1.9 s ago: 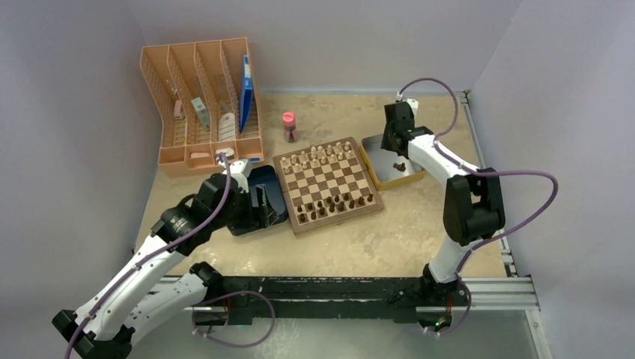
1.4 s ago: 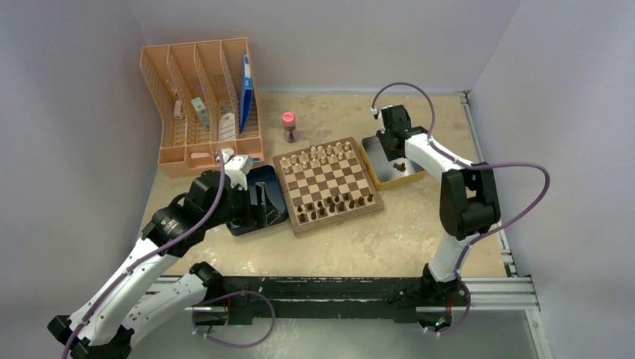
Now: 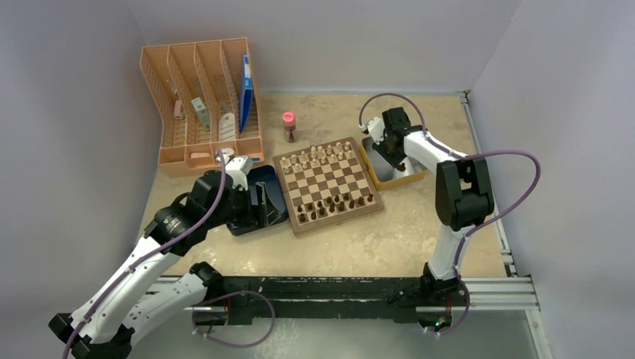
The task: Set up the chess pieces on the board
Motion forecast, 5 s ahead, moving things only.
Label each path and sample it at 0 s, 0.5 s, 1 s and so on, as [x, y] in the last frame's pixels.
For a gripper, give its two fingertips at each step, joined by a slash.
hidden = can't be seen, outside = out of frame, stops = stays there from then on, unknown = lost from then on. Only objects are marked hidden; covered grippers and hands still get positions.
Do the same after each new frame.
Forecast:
dark chess pawn: [401, 169] [401, 169] [401, 169] [401, 169] [396, 162] [400, 146] hidden hidden hidden hidden hidden
robot's left gripper: [258, 211]/[279, 213] [260, 210]/[281, 212] [260, 210]/[282, 211] [258, 208]/[279, 210] [258, 205]/[279, 207] [262, 200]/[282, 202] [266, 200]/[284, 202] [263, 197]/[281, 207] [254, 193]/[273, 205] stops
robot's right gripper: [393, 163]/[397, 159] [392, 165]/[396, 161] [395, 164]/[398, 161] [396, 163]/[397, 162] [393, 157]/[394, 156] [386, 137]/[388, 136] [358, 138]/[359, 138] [349, 160]/[350, 159] [345, 166]/[346, 166] [330, 178]/[331, 178] [327, 176]/[329, 175]

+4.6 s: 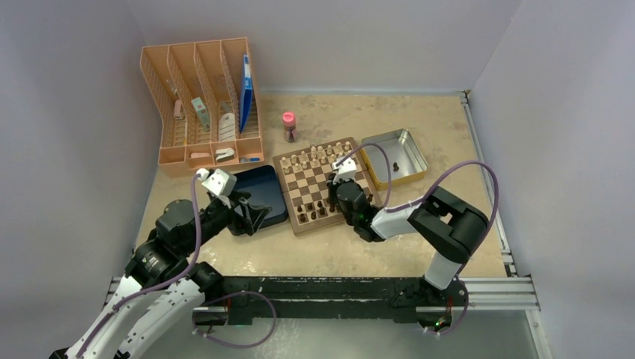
robot's right gripper: [329, 179]/[330, 179] [327, 176]/[328, 175] [335, 170]/[337, 169] [347, 167]/[350, 167] [348, 170]/[351, 170] [348, 171]/[352, 171] [347, 171]/[351, 171] [346, 160]/[355, 160] [344, 171]/[350, 171] [347, 174]/[352, 173] [350, 177]/[352, 177]

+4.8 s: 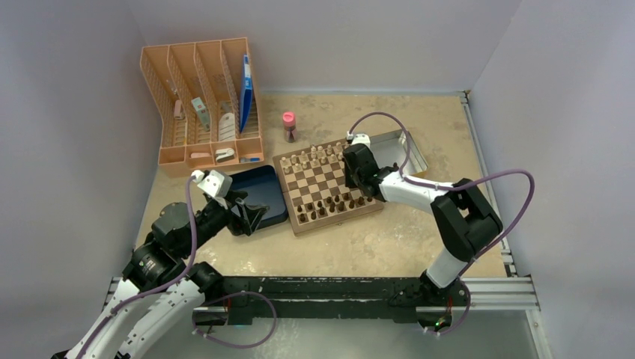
robot's right gripper: [348, 177]/[352, 176] [353, 179]/[356, 179] [357, 182]/[359, 182] [358, 185]/[360, 185] [357, 187]/[359, 187] [357, 188]/[359, 188] [355, 189]/[358, 189] [354, 190]/[357, 190] [354, 191]/[359, 191] [352, 187]/[358, 187] [357, 166]/[365, 166]

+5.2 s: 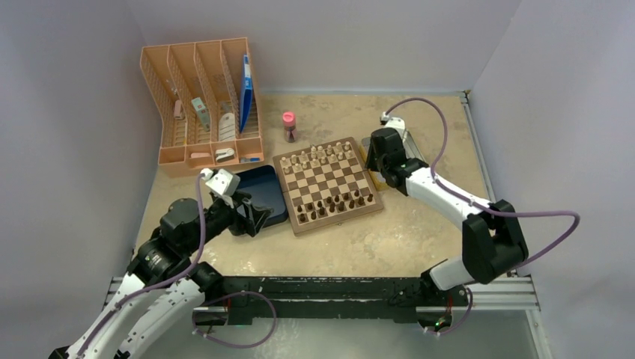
dark chess pawn: hidden hidden [396, 167] [396, 167] [396, 167] [396, 166] [397, 164] [397, 155] [382, 152] [353, 164] [347, 154]
robot's left gripper: [252, 194]/[272, 207] [252, 193]/[273, 203] [254, 196]/[274, 204] [253, 197]/[273, 203] [253, 197]/[273, 204] [252, 198]/[273, 204] [252, 198]/[272, 204] [254, 199]/[273, 205] [273, 193]/[288, 195] [301, 178]/[314, 180] [329, 166]/[336, 171]
robot's right gripper: [370, 158]/[377, 158] [389, 149]/[396, 150] [391, 157]/[397, 157] [394, 152]/[400, 151] [395, 157]/[400, 156] [395, 163]/[399, 162] [397, 163]/[398, 163] [396, 151]/[398, 151] [378, 146]/[379, 146] [353, 154]/[354, 155] [345, 146]/[346, 146]

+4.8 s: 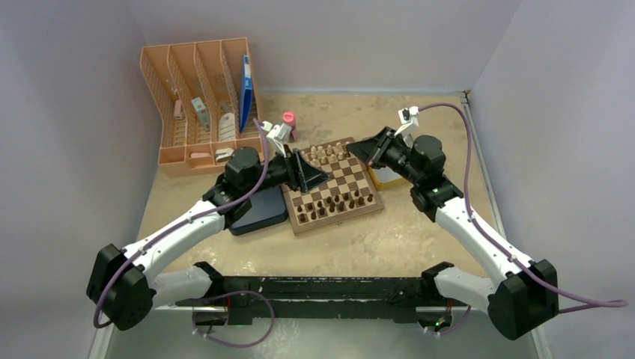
dark chess pawn: [347, 154] [345, 155] [345, 155] [344, 155] [343, 155] [344, 155] [344, 157] [344, 160] [347, 156] [329, 173] [318, 181]
robot's left gripper: [322, 170]/[331, 174] [334, 164]/[338, 168] [340, 162]/[343, 165] [343, 160]/[345, 162] [345, 158]/[346, 160] [345, 159]/[346, 160] [347, 156]/[348, 157] [341, 163]/[342, 164] [321, 172]/[323, 176] [318, 180]/[320, 184] [320, 182]/[321, 186]
robot's right gripper: [348, 145]/[349, 145] [346, 146]/[347, 146] [346, 146]/[346, 146] [344, 145]/[344, 145] [343, 145]/[344, 145] [344, 146]/[344, 146] [344, 146]/[345, 146] [343, 151]/[346, 150] [350, 148]/[353, 147] [325, 170]/[329, 168] [317, 176]/[321, 174]

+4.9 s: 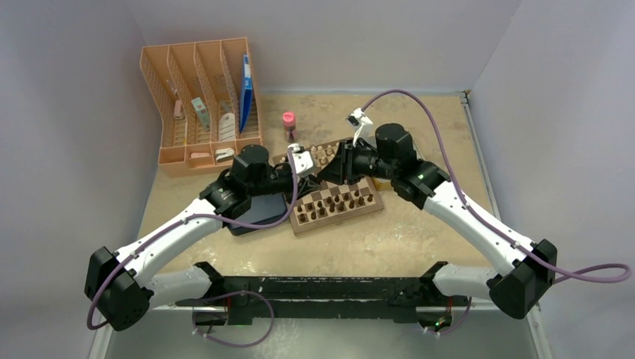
dark chess pawn: [319, 181] [316, 184] [317, 186] [317, 187] [317, 187] [319, 186] [337, 176] hidden hidden hidden hidden
robot's left gripper: [319, 181]/[321, 185] [320, 184]/[321, 188] [318, 184]/[320, 189] [317, 186]/[318, 190] [316, 187]/[317, 192] [315, 187]/[317, 191] [304, 182]/[315, 204] [281, 183]/[301, 198] [267, 195]/[288, 208] stops
robot's right gripper: [318, 175]/[322, 173] [319, 179]/[322, 178] [319, 182]/[322, 181] [318, 183]/[321, 182] [318, 183]/[320, 182] [317, 183]/[318, 183] [336, 169]/[338, 169] [360, 176]/[362, 176] [371, 182]/[373, 182] [368, 187]/[369, 187] [367, 188]/[368, 188]

